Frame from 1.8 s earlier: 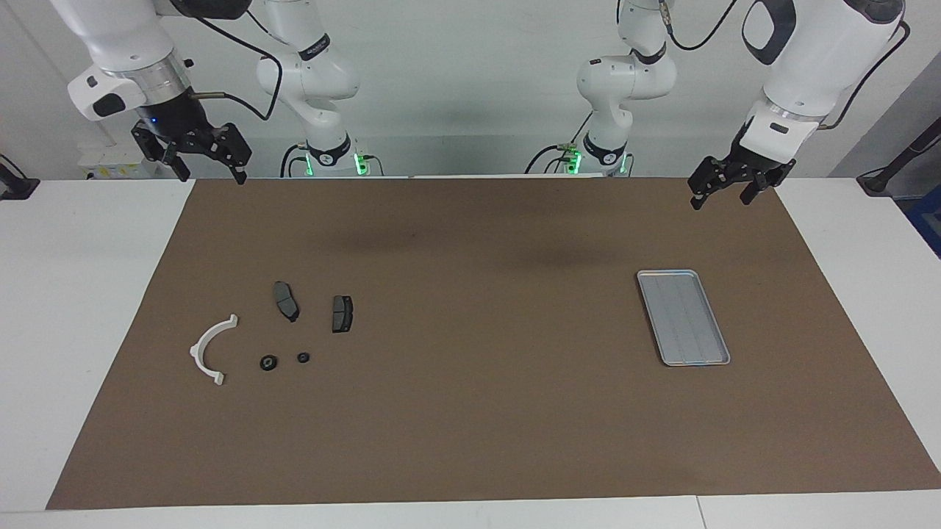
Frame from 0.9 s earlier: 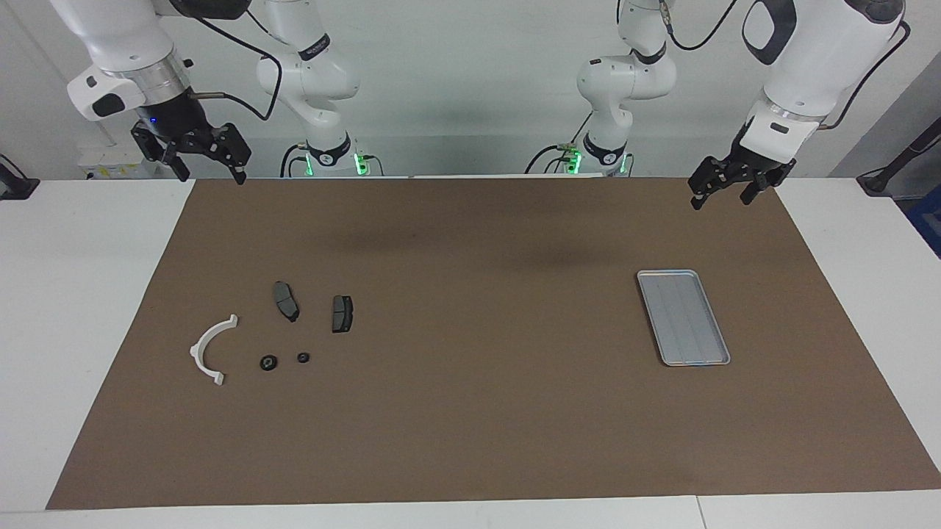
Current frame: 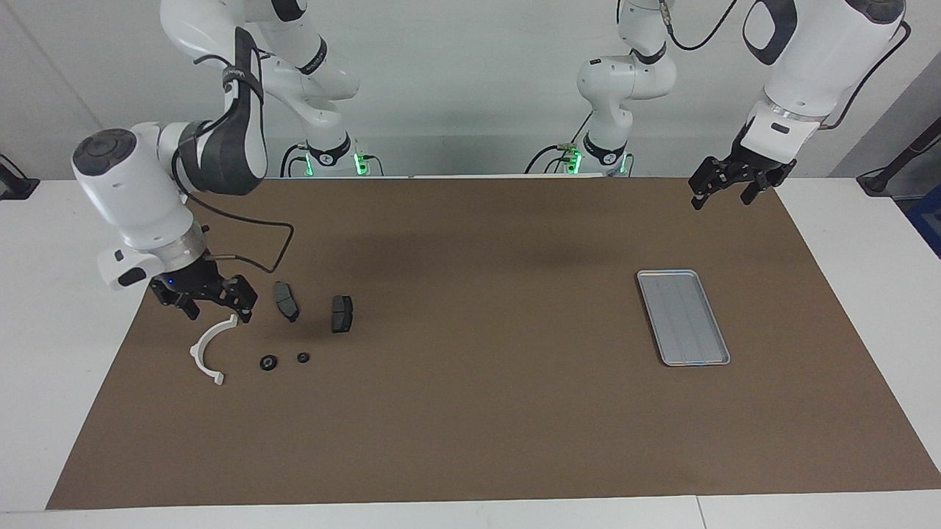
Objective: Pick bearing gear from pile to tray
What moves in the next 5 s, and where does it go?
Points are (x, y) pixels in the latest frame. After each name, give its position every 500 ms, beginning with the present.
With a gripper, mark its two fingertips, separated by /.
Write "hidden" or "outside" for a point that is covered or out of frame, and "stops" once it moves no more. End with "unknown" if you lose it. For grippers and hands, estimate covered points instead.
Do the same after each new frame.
larger black bearing gear: (268, 361) (268, 361) (268, 361) (268, 361) (268, 361) (268, 361) (268, 361) (266, 363) (276, 346) (366, 301) (445, 273)
robot's right gripper: (197, 315)/(245, 319) (217, 348)/(263, 351) (230, 360)/(275, 360) (240, 355)/(282, 354) (243, 354)/(285, 352) (244, 355)/(286, 353) (245, 359)/(286, 358) (253, 363)/(275, 362) (252, 355)/(269, 355) (379, 296)/(396, 298) (442, 267)/(458, 270)

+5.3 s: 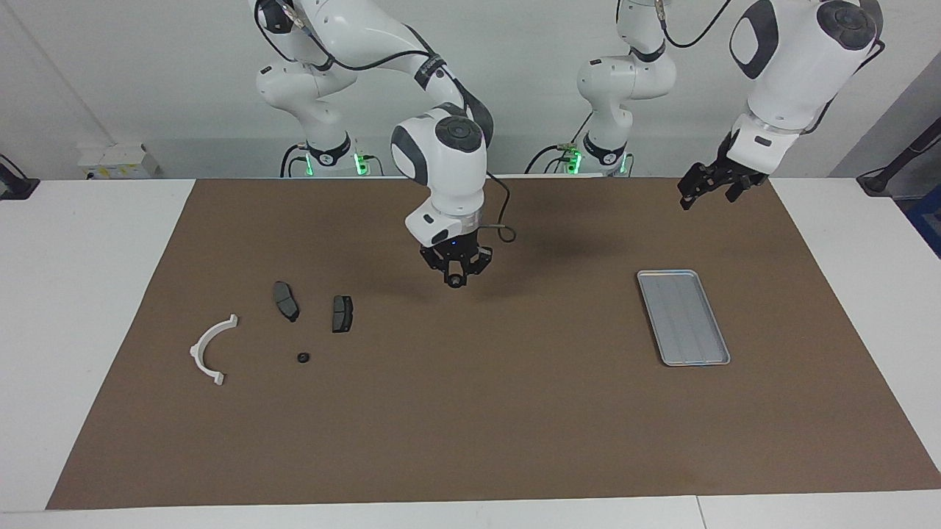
larger black bearing gear: (456, 279) (457, 294) (457, 303) (455, 308) stops
robot's left gripper: (688, 206)/(730, 198) (681, 211)/(723, 203) (670, 214)/(711, 206) (642, 223)/(682, 213) (641, 225)/(680, 215) (603, 242)/(641, 231) (525, 275)/(562, 260) (456, 312)/(492, 295) (438, 315)/(473, 298) (434, 318)/(467, 303) (437, 320)/(465, 306)
robot's right gripper: (448, 281)/(463, 283) (451, 297)/(466, 298) (450, 304)/(464, 306) (449, 309)/(463, 311) (437, 311)/(465, 315) (391, 325)/(431, 330) (303, 346)/(348, 347) (284, 350)/(325, 350) (277, 353)/(318, 352) stops

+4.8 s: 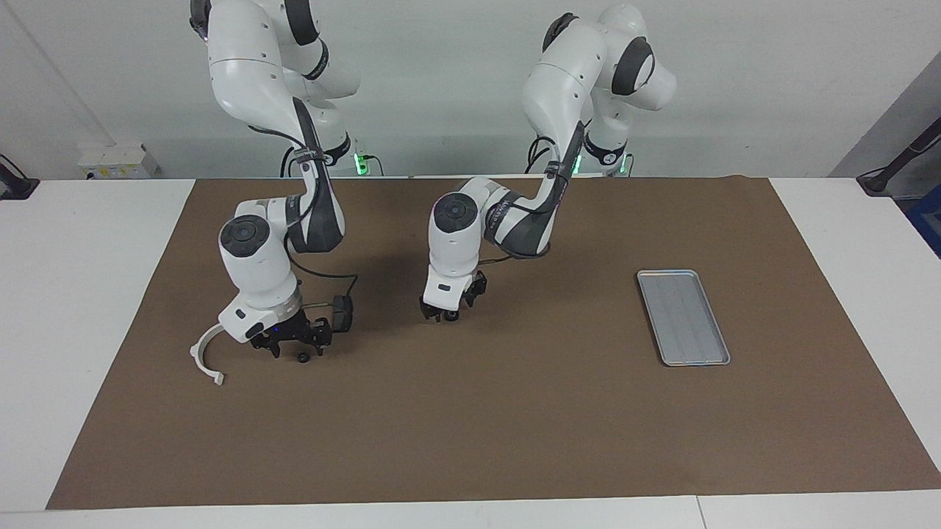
larger black bearing gear: (451, 313) (451, 313) (451, 313) (451, 313) (473, 308) (547, 296) (625, 286) (663, 292) stops
smaller black bearing gear: (303, 357) (303, 357) (303, 357) (303, 357) (301, 358) (310, 357) (399, 325) (462, 299) (468, 304) stops
robot's left gripper: (436, 320)/(466, 305) (438, 320)/(465, 307) (440, 320)/(461, 309) (445, 317)/(457, 310) (464, 313)/(476, 305) (547, 298)/(560, 290) (619, 288)/(633, 283) (660, 297)/(673, 295) stops
robot's right gripper: (279, 354)/(318, 353) (277, 357)/(316, 355) (279, 357)/(318, 355) (283, 357)/(318, 355) (299, 358)/(309, 358) (293, 360)/(305, 360) (389, 328)/(400, 329) (461, 298)/(472, 300) (464, 304)/(473, 306) (463, 307)/(473, 309) (451, 309)/(475, 313)

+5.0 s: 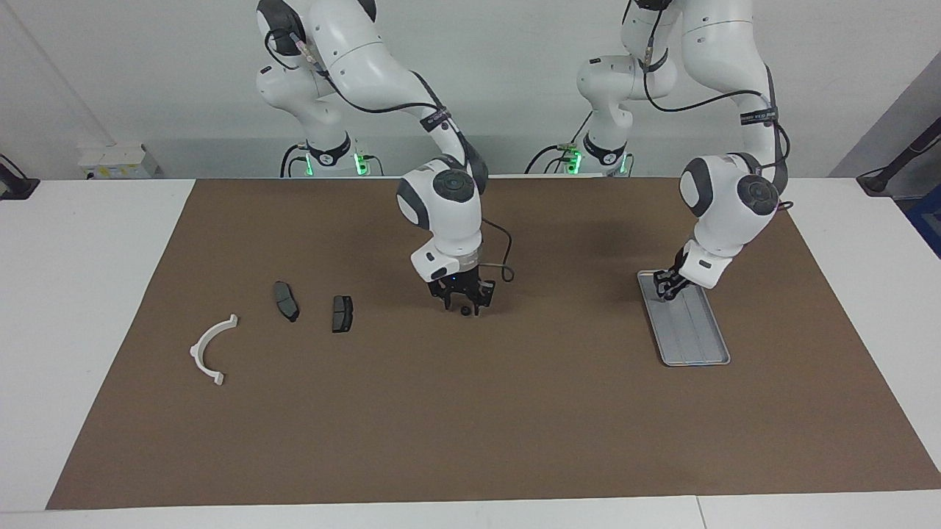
robot's left gripper: (661, 296)/(674, 293) (658, 297)/(670, 294) (657, 296)/(675, 292) (667, 295)/(686, 291) (597, 294)/(616, 289) (495, 308)/(513, 299) (459, 316)/(480, 305) (455, 318)/(476, 308) stops
robot's right gripper: (450, 309)/(475, 314) (393, 329)/(435, 335) (270, 363)/(320, 357) (215, 290)/(271, 286) (208, 207)/(264, 207) (207, 188)/(262, 189) (207, 195)/(262, 196) (212, 198)/(266, 198) (222, 206)/(274, 205) (216, 205)/(267, 206) (210, 205)/(261, 206)

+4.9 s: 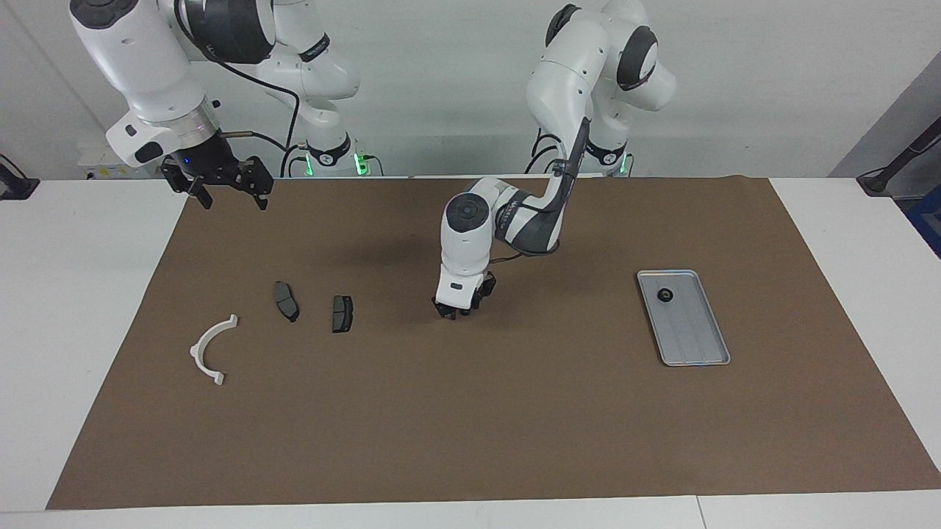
smaller black bearing gear: (465, 310) (462, 312) (462, 312) (477, 314) (552, 321) (659, 336) (680, 334) (687, 331) stops
robot's left gripper: (451, 318)/(472, 307) (455, 317)/(469, 310) (459, 316)/(468, 312) (471, 318)/(479, 313) (552, 326)/(561, 321) (662, 341)/(672, 339) (675, 338)/(685, 336) (688, 335)/(697, 333) (682, 334)/(697, 331) (687, 325)/(725, 319) (714, 262)/(753, 255)

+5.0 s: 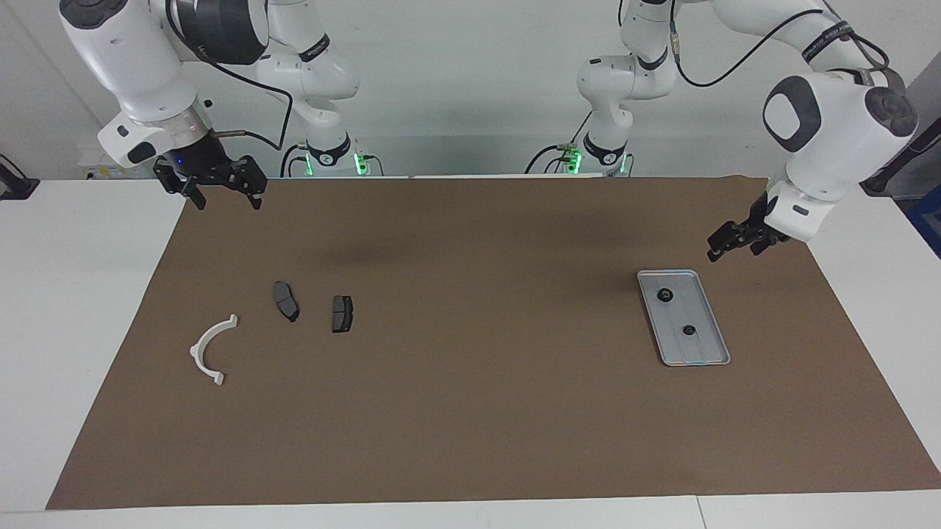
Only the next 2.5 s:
robot's left gripper: (714, 257)/(754, 250) (721, 205)/(762, 200) (718, 210)/(761, 206) (712, 217)/(757, 213) (714, 221)/(759, 217) (718, 222)/(762, 218)

